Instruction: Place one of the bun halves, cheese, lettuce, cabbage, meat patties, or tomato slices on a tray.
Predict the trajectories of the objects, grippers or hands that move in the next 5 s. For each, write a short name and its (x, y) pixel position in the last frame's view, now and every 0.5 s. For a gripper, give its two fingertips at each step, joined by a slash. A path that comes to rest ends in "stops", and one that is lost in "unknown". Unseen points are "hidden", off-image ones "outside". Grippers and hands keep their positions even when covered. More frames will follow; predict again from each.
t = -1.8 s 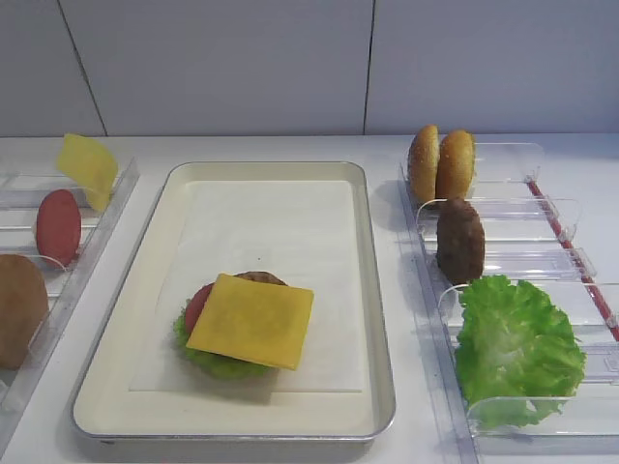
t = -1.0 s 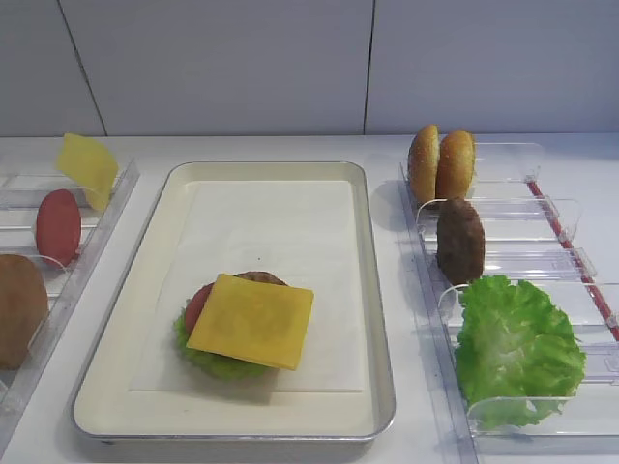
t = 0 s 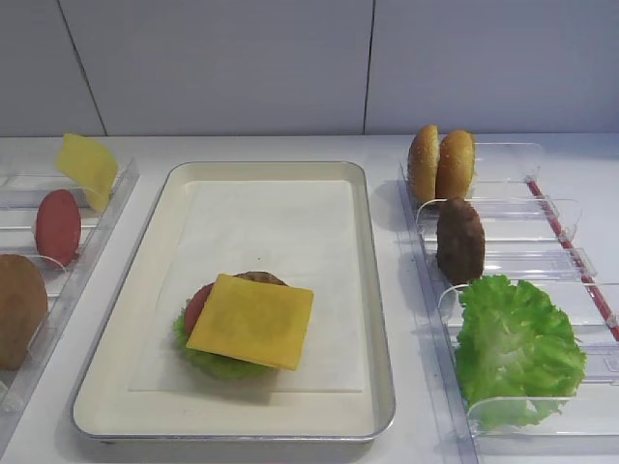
sesame bun half: (424, 165) (424, 165) (424, 165) (424, 165) (424, 165) (424, 165) (424, 165) (424, 165) (424, 165) (424, 167) (426, 146)
robot's right gripper: outside (542, 177)/(569, 173) (487, 111)/(513, 113) (430, 96)/(459, 92) (412, 112)/(441, 109) (431, 121)/(461, 120) (419, 125)/(447, 124) (413, 137)/(446, 136) (409, 151)/(440, 149) (412, 151)/(436, 150) (413, 150)/(434, 150)

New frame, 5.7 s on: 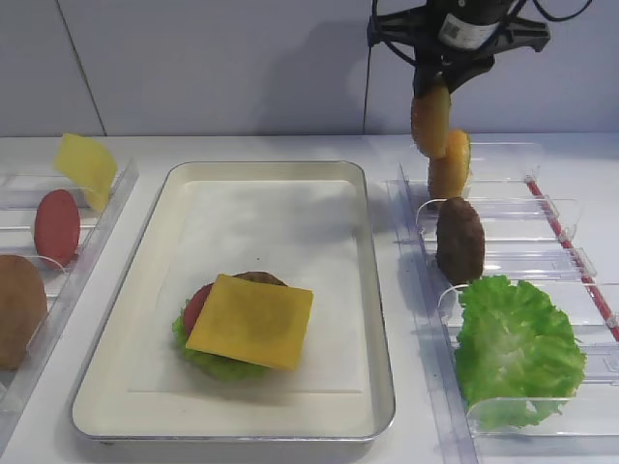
sesame bun half: (430, 117) (438, 99) (397, 61) (362, 112) (328, 162) (296, 208) (274, 232) (252, 257) (232, 271) (235, 283) (234, 282)
robot's right gripper: (419, 98)/(443, 98) (425, 80)/(449, 81) (381, 24)/(405, 31) outside (348, 91)/(372, 110) (296, 144)/(313, 167) (257, 149)/(268, 174) (256, 198)/(266, 220) (242, 219)/(251, 239) (243, 232)/(252, 251) (243, 232)/(252, 251)

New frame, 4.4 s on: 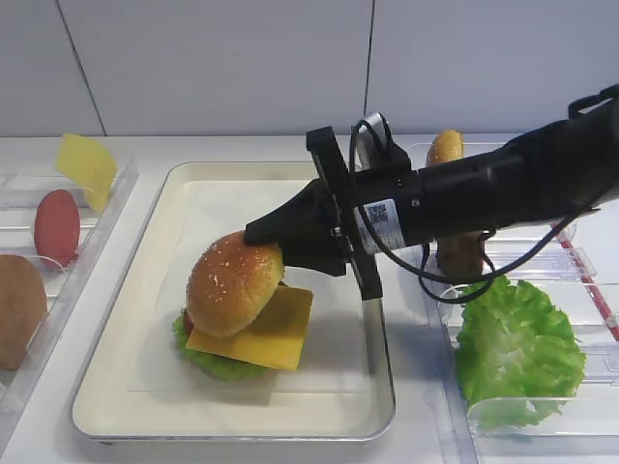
sesame bun half: (235, 283) (234, 282) (234, 281) (234, 281) (235, 282) (240, 283) (245, 285) (246, 287) (249, 292) stops
robot's right gripper: (244, 234)/(253, 253) (243, 232)/(252, 251) (243, 232)/(252, 251) (243, 230)/(253, 252) (242, 228)/(255, 255) (239, 222)/(258, 254) (236, 225)/(265, 255) (248, 241)/(281, 258) (250, 245)/(283, 261) (257, 221)/(288, 227) (345, 127)/(381, 113)

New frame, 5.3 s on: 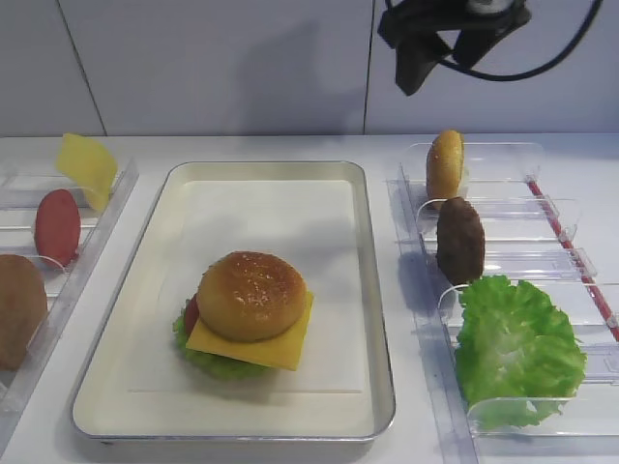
robot's right gripper: (409, 93)/(452, 74) (601, 73)/outside outside outside outside outside outside outside outside outside outside

